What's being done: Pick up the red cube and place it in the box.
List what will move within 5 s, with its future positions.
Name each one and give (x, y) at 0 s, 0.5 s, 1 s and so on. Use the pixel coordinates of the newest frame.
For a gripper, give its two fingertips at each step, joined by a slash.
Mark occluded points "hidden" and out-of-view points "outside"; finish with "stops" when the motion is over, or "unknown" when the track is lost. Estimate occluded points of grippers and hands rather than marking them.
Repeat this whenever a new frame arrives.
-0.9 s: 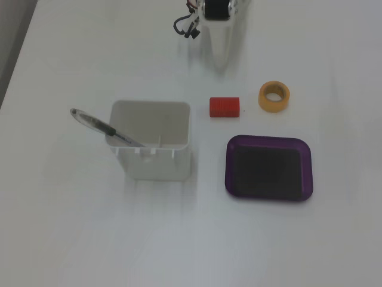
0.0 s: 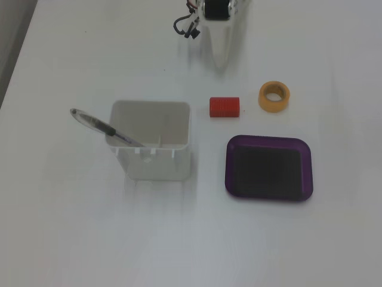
red cube: (224, 107) (224, 107) (224, 107) (224, 107) (224, 107) (224, 107) (224, 107) (224, 107) (226, 95) (306, 88) (280, 129)
gripper: (220, 61)/(219, 62) (220, 61)/(219, 62) (220, 61)/(219, 62) (224, 60)/(223, 60) (237, 54)/(237, 58) (238, 89)/(238, 111) (223, 93)/(219, 115) (223, 96)/(221, 116) (225, 94)/(224, 98) (317, 75)/(320, 77) (274, 136)/(274, 139)

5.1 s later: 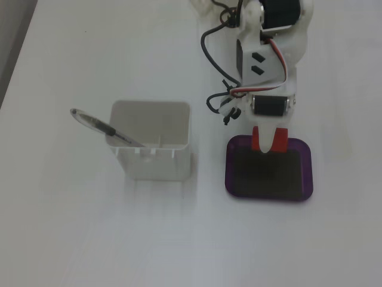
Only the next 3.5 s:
red cube: (270, 139) (261, 146) (260, 148) stops
gripper: (269, 138)/(269, 142) (260, 142)/(259, 146) (259, 142)/(258, 150) (272, 122)/(269, 144) (274, 57)/(276, 77) (230, 48)/(229, 60) (226, 62)/(225, 69) (224, 69)/(224, 73)

